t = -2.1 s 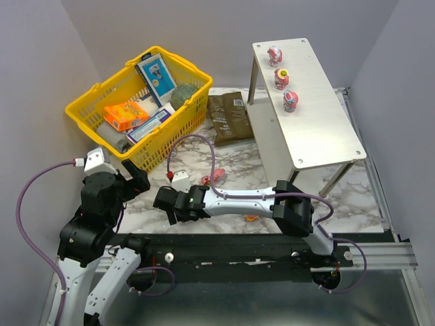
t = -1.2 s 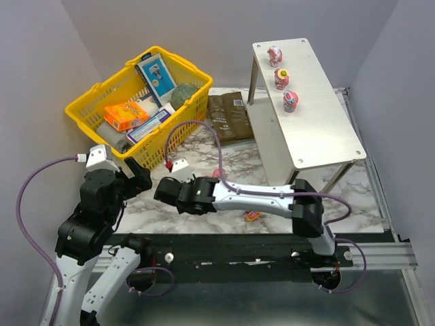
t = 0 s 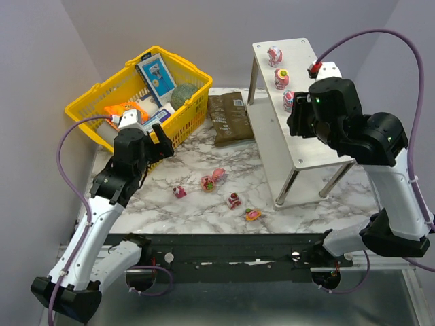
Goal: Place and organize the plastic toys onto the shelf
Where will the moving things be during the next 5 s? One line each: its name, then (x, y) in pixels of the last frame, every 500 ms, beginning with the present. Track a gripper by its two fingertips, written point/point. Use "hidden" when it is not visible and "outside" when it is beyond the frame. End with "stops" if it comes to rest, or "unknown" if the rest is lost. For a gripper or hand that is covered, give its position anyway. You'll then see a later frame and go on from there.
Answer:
robot's right gripper: (291, 121)/(306, 119) (287, 125)/(302, 123) (290, 123)/(304, 122) (290, 122)/(304, 121) (287, 127)/(307, 125) (289, 127)/(309, 125) (285, 121)/(302, 119) (288, 122)/(302, 120) (282, 133)/(298, 127) (282, 132)/(307, 127) (285, 129)/(307, 130)

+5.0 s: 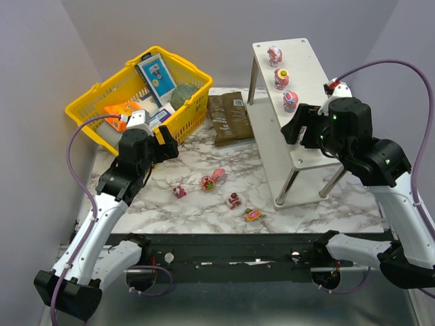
robot's left gripper: (153, 146)/(176, 142) (153, 146)/(176, 142) (153, 146)/(176, 142) (153, 146)/(176, 142) (153, 146)/(176, 142) (153, 146)/(176, 142) (154, 147)/(177, 142) (154, 147)/(177, 142) (157, 147)/(180, 143) (192, 154)/(213, 155) (211, 168)/(227, 174)
robot's right gripper: (284, 129)/(307, 130) (291, 123)/(304, 125) (287, 127)/(300, 124) (286, 126)/(299, 122) (286, 128)/(298, 124) (286, 126)/(297, 122) (283, 127)/(298, 120) (280, 129)/(303, 117) (294, 115)/(319, 102) (299, 111)/(325, 99) (298, 115)/(324, 103)

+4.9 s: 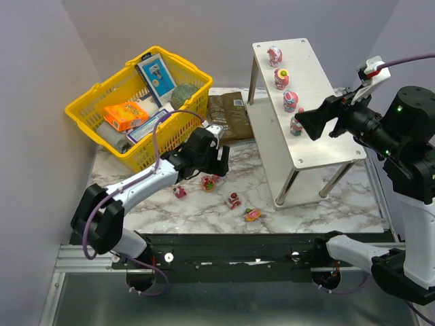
pink and lilac figurine: (218, 175) hidden hidden hidden hidden (230, 170) (223, 175) (222, 173) (222, 166) (223, 163) (223, 162)
robot's left gripper: (210, 164)/(228, 169) (214, 173)/(227, 177) (218, 172)/(227, 175) (222, 163)/(232, 168) (231, 156)/(237, 165) (229, 167)/(231, 179) (226, 171)/(227, 183) (225, 169)/(226, 181) (223, 160)/(227, 171) (224, 158)/(228, 169) (225, 157)/(228, 168)
robot's right gripper: (298, 114)/(324, 102) (300, 116)/(326, 105) (303, 120)/(329, 108) (298, 125)/(323, 113) (278, 154)/(289, 126) (238, 174)/(244, 139) (228, 183)/(231, 146) (226, 186)/(229, 150) (224, 191)/(227, 155) (213, 177)/(218, 150) (214, 173)/(220, 150)

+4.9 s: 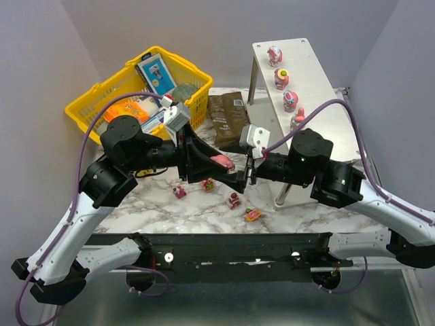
pink and lilac figurine: (223, 162) (224, 159) (237, 148) (277, 138) (304, 142) (310, 143) (310, 143) (308, 144) (307, 144) (307, 145) hidden
robot's left gripper: (224, 157)/(228, 169) (225, 155)/(229, 166) (218, 146)/(229, 166) (210, 139)/(226, 155) (212, 139)/(229, 153) (212, 141)/(230, 154) (212, 144)/(230, 156) (215, 144)/(233, 155) (216, 144)/(234, 154) (214, 143)/(233, 153) (195, 154)/(217, 159)
robot's right gripper: (213, 174)/(220, 148) (216, 170)/(221, 152) (231, 156)/(238, 142) (270, 141)/(281, 133) (294, 150)/(307, 149) (302, 147)/(314, 147) (299, 145)/(312, 144) (292, 149)/(313, 145) (299, 141)/(328, 135) (293, 136)/(323, 127) (250, 124)/(278, 106)

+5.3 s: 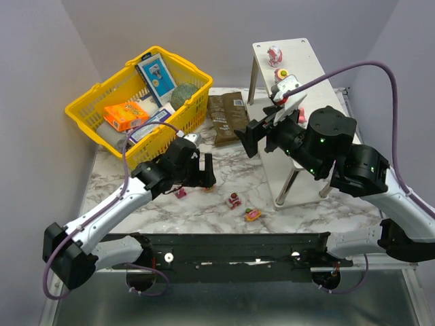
round strawberry tart toy: (207, 183) (208, 182) (209, 181) (217, 178) (252, 171) (272, 173) (279, 180) stops
robot's left gripper: (194, 179)/(215, 180) (203, 185)/(220, 185) (206, 185)/(217, 185) (213, 179)/(219, 180) (242, 172)/(247, 177) (268, 177)/(271, 183) (271, 180)/(273, 186) (272, 179)/(274, 185) (269, 176)/(274, 189) (262, 181)/(267, 196) (252, 177)/(264, 187)
robot's right gripper: (237, 128)/(264, 108) (262, 123)/(291, 104) (270, 125)/(299, 107) (276, 124)/(306, 106) (284, 120)/(316, 104) (293, 119)/(325, 103) (294, 118)/(327, 103) stops

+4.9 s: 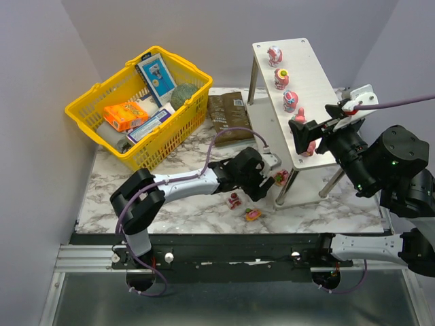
robot's left gripper: (255, 182)/(265, 195) (259, 161)/(277, 163) (263, 181)/(282, 181) (272, 178)/(287, 177) (275, 179)/(285, 178) (276, 178)/(281, 178) (273, 179)/(276, 180) (271, 180)/(278, 183) (264, 177)/(280, 182) (228, 176)/(248, 180) (224, 192)/(244, 193)
robot's right gripper: (293, 119)/(326, 105) (300, 119)/(334, 111) (305, 123)/(338, 118) (309, 126)/(341, 121) (310, 127)/(342, 122) (311, 128)/(342, 123) (311, 128)/(343, 124) (310, 128)/(342, 125) (311, 129)/(343, 125) (311, 129)/(342, 126) (309, 131)/(339, 127)

